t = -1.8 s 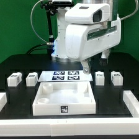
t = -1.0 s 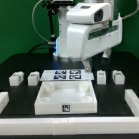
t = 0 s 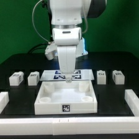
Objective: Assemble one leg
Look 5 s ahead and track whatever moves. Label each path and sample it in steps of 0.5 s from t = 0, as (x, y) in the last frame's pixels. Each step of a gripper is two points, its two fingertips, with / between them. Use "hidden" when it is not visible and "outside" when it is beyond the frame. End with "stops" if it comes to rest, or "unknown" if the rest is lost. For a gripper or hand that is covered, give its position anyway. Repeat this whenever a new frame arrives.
white square tabletop: (66, 97) (68, 98) (69, 99) (70, 99) (76, 101) (88, 104) (98, 105) (100, 105) stops
gripper: (69, 83)/(68, 72) (68, 86)/(68, 78) (68, 89)/(67, 84) (67, 91)/(67, 88) (73, 92)/(72, 89) (85, 95)/(85, 92) (95, 97)/(94, 93) (96, 98)/(94, 92) (95, 101)/(92, 89) (95, 99)/(93, 85) (99, 83)/(104, 73)

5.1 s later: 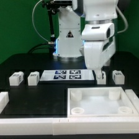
white table leg with markers: (119, 77) (119, 77) (119, 77) (119, 77) (119, 77) (119, 77) (120, 77) (121, 77) (122, 68) (122, 61) (121, 53)
gripper: (100, 79)/(106, 70) (106, 75)/(124, 69) (109, 74)/(132, 71) (108, 74)/(133, 73) (107, 77)/(130, 76) (110, 79)/(133, 79) (115, 79)/(128, 79) (116, 79)/(127, 79) (118, 68)/(129, 68) (116, 58)/(129, 56) (114, 47)/(129, 44)

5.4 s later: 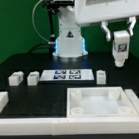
white table leg with markers: (121, 48) (120, 47) (119, 49) (121, 60) (123, 71) (125, 83) (126, 91) (127, 94) (129, 95) stops
gripper: (112, 39)/(129, 35) (112, 38)/(129, 34) (110, 40)/(128, 36) (111, 50)/(130, 46) (113, 62)/(131, 58) (115, 73)/(133, 69) (116, 82)/(134, 78) (113, 85)/(136, 80) (109, 87)/(138, 80) (108, 87)/(138, 80) (111, 91)/(138, 85)

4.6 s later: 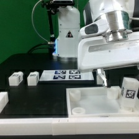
white table leg with markers: (129, 95) (129, 95) (128, 95) (126, 95) (125, 95) (125, 95) stops
gripper: (108, 87)/(138, 80) (112, 92)/(138, 86) (112, 93)/(138, 88) (117, 92)/(135, 90) (116, 90)/(135, 91) (117, 88)/(134, 94) (116, 87)/(138, 95) (109, 89)/(138, 88) (107, 92)/(138, 86) (111, 91)/(134, 88) (116, 89)/(131, 91)

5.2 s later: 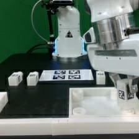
white table leg with markers: (126, 96) (127, 97) (127, 97) (128, 98) (128, 98) (126, 98) (125, 98) (126, 98) (127, 98) (128, 98) (126, 99)
gripper: (117, 88)/(131, 92) (115, 89)/(134, 92) (114, 89)/(136, 92) (112, 90)/(138, 92) (116, 92)/(137, 92) (118, 89)/(134, 94) (118, 88)/(133, 95) (117, 90)/(134, 93) (116, 92)/(137, 90) (114, 95)/(138, 87) (115, 92)/(133, 92)

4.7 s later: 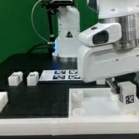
gripper: (117, 94)/(135, 89) (114, 91)/(132, 94) (120, 89)/(128, 96) (119, 86)/(134, 98) (116, 89)/(136, 97) (111, 93)/(138, 94) (114, 94)/(137, 94) (122, 92)/(133, 97) (122, 91)/(134, 98) (118, 91)/(136, 97) (114, 90)/(138, 96)

